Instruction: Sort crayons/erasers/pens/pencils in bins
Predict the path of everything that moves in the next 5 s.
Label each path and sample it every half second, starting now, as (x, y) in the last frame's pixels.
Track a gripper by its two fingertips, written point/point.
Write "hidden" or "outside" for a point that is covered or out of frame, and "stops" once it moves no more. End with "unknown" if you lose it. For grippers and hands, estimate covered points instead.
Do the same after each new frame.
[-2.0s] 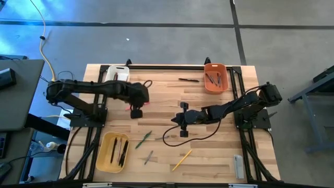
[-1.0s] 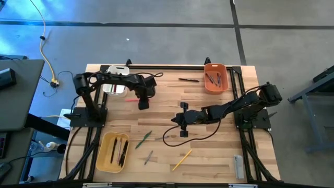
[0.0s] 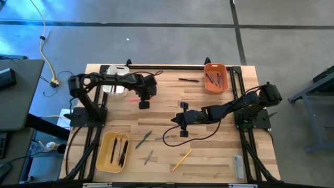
pink pencil: (141, 99) (129, 87) (121, 77) (120, 79) (120, 80) (118, 83) stops
robot's left gripper: (149, 98)/(149, 98) (139, 83)/(139, 83) (126, 69)/(126, 69) (124, 74)/(124, 74) (123, 72)/(124, 73) (127, 69)/(127, 70) (146, 85)/(146, 85) (144, 112)/(144, 112) (144, 113)/(144, 113) (144, 115)/(144, 115) (144, 116)/(144, 116)
robot's right gripper: (171, 121)/(171, 121) (171, 121)/(171, 121) (171, 121)/(171, 121) (172, 121)/(172, 121) (172, 121)/(172, 121) (172, 121)/(172, 121) (171, 121)/(171, 121) (170, 122)/(170, 122) (171, 131)/(172, 126) (168, 139)/(168, 132) (167, 140)/(167, 135)

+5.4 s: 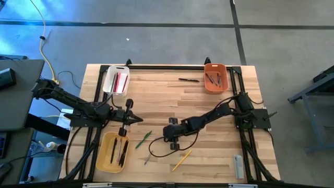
gray crayon: (162, 138) (162, 138) (165, 135) hidden hidden hidden hidden (214, 80) (214, 81) (214, 81) hidden
robot's left gripper: (143, 121)/(143, 121) (143, 120)/(143, 120) (144, 114)/(144, 114) stops
robot's right gripper: (167, 139)/(167, 136) (169, 137)/(169, 136) (170, 134)/(170, 133) (177, 129)/(177, 128) (183, 121)/(183, 120) (204, 96)/(205, 96) (215, 79)/(215, 79) (216, 80)/(217, 80) (218, 81)/(221, 80) (210, 73)/(210, 73) (194, 91)/(194, 91)

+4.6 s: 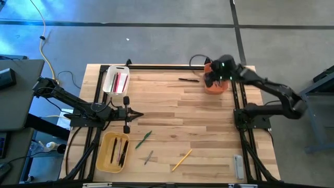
robot's left gripper: (144, 115)/(144, 115) (144, 115)/(144, 115) (145, 116)/(145, 116) (151, 125)/(151, 125) (152, 132)/(152, 133) (155, 138)/(156, 141) (148, 132)/(150, 136) (146, 132)/(148, 135) (149, 134)/(149, 135) (158, 136)/(158, 136) (147, 139)/(147, 139)
robot's right gripper: (205, 75)/(205, 75) (193, 93)/(193, 93) (192, 101)/(192, 101) (191, 103)/(191, 103) stops

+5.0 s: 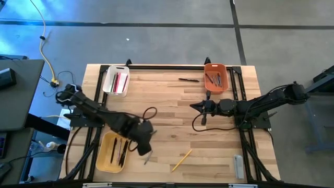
green pen: (147, 135) hidden (146, 135) (146, 135) (146, 135) (147, 134) (148, 134) (131, 141) (114, 149) (116, 149) (117, 151)
robot's left gripper: (147, 139)/(147, 139) (150, 133)/(151, 135) (151, 128)/(152, 132) (142, 133)/(143, 137) (140, 134)/(141, 138) (140, 135)/(140, 135) (143, 136)/(143, 136) (113, 150)/(114, 150) (109, 153)/(109, 153) (106, 148)/(108, 151) (130, 136)/(130, 137)

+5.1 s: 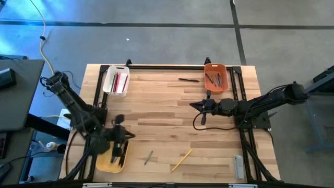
yellow pencil: (182, 160) (182, 160) (182, 160) (182, 160) (182, 159) (181, 154) (179, 149) (178, 135) (177, 116) (173, 110) (172, 111)
robot's left gripper: (135, 135)/(135, 136) (153, 130)/(153, 130) (154, 119)/(154, 119) (154, 118)/(154, 118) (154, 118)/(154, 118) (154, 118)/(154, 118) (155, 113)/(155, 113) (155, 110)/(155, 110) (156, 108)/(156, 108) (165, 110)/(164, 115) (172, 108)/(171, 114)
robot's right gripper: (189, 104)/(189, 104) (187, 110)/(187, 110) (181, 132)/(181, 131) (188, 152)/(187, 146) (191, 154)/(190, 150) (192, 152)/(191, 150) (192, 149)/(192, 149) (188, 143)/(188, 143) (182, 125)/(182, 125) (175, 117)/(175, 117) (175, 121)/(175, 121)

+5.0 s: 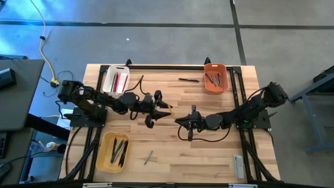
yellow pencil: (172, 111) (172, 111) (170, 111) (160, 92) hidden (122, 80) (121, 83) stops
robot's left gripper: (172, 108)/(171, 114) (170, 110)/(170, 111) (167, 106)/(167, 106) (154, 85)/(154, 85) (132, 71)/(132, 71) (123, 69)/(123, 69) (123, 76)/(123, 76) (122, 77)/(123, 77) (122, 69)/(123, 70) (143, 83)/(143, 83) (147, 110)/(147, 110)
robot's right gripper: (175, 121)/(175, 121) (175, 121)/(175, 121) (175, 121)/(176, 117) (176, 118)/(177, 114) (177, 113)/(177, 113) (177, 116)/(177, 116) stops

